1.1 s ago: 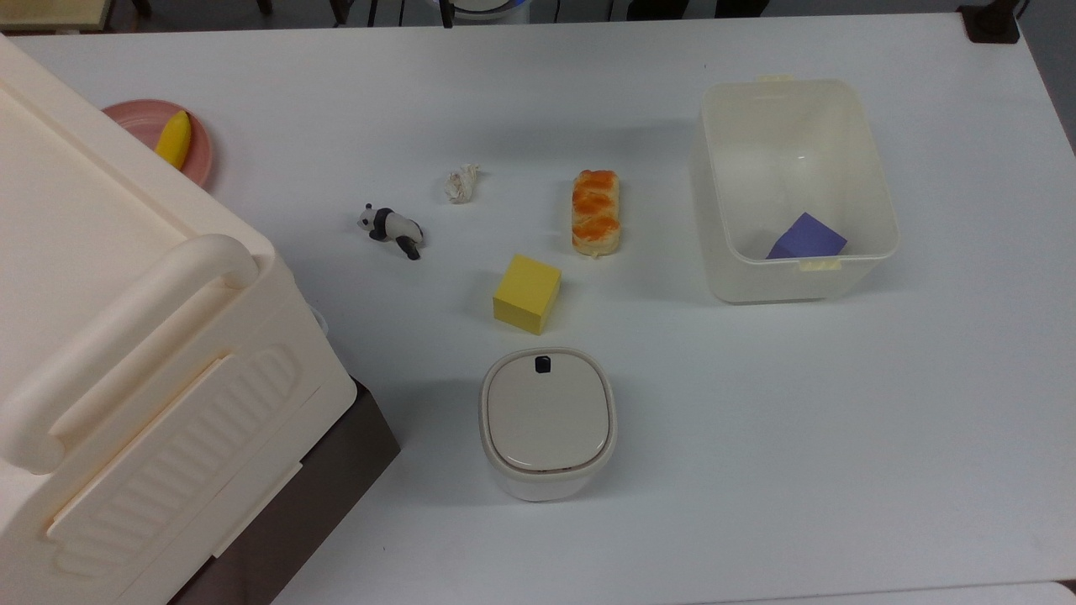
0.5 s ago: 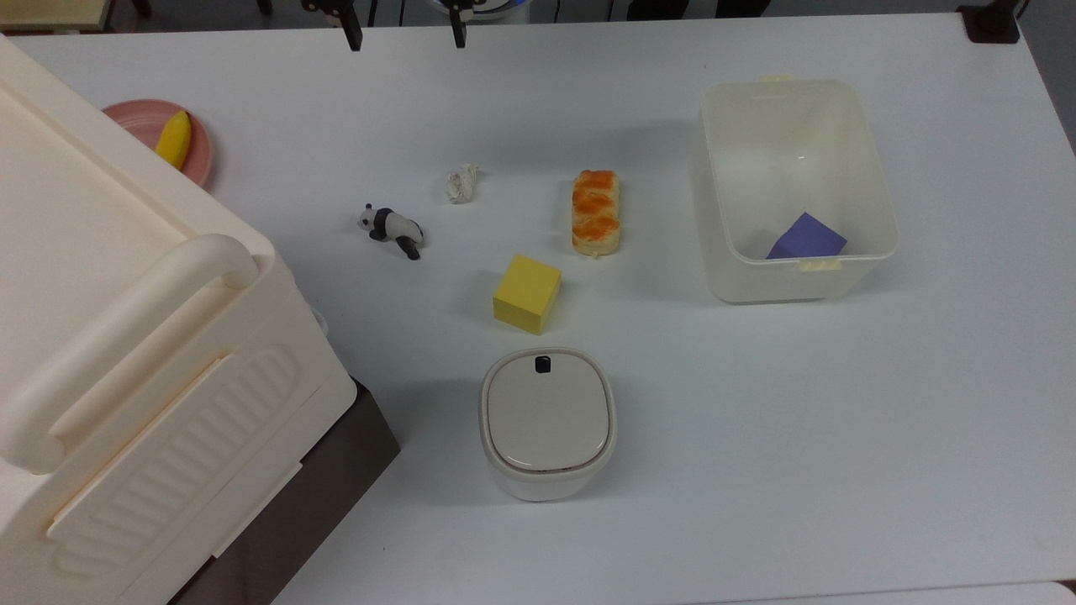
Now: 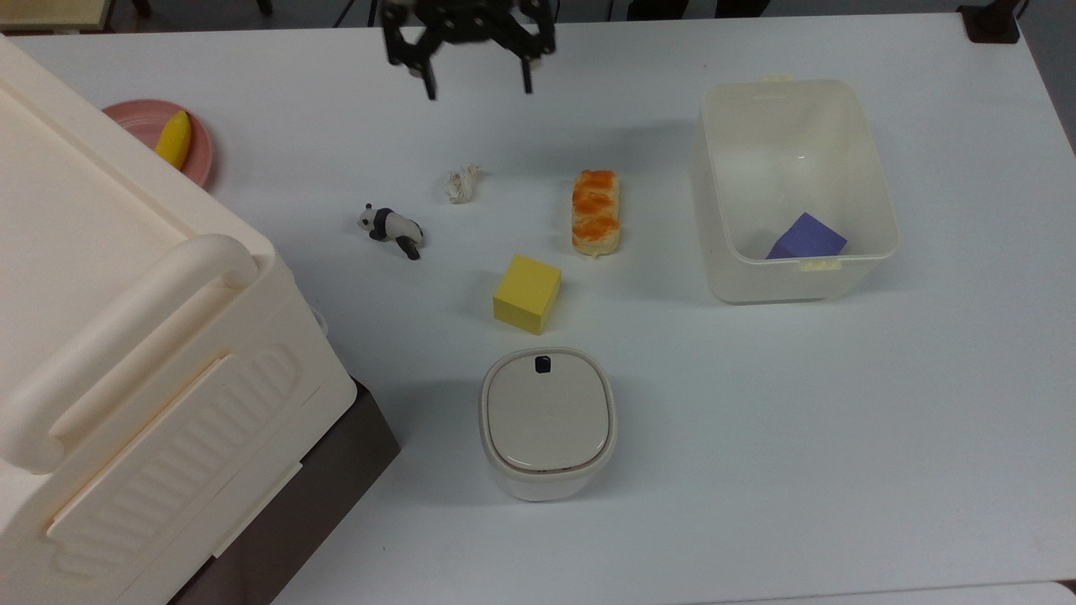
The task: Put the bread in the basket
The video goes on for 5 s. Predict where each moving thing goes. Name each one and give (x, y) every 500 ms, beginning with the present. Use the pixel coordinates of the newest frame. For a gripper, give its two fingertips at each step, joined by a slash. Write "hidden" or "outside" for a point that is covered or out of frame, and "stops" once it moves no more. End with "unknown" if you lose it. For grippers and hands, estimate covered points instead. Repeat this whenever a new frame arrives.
braided bread loaf: (595, 212) (595, 212) (595, 212) (595, 212) (595, 212) (591, 206) (585, 196) (654, 150) (741, 117) (759, 139) (737, 207)
gripper: (440, 97)/(527, 93) (522, 140)/(601, 136) (556, 177)/(630, 173) (562, 200)/(632, 196) (561, 213)/(629, 208) (576, 221)/(604, 219) (577, 211)/(588, 212) (647, 156)/(660, 155) (750, 118)/(766, 116) (743, 111)/(807, 100) (696, 98)/(774, 91)

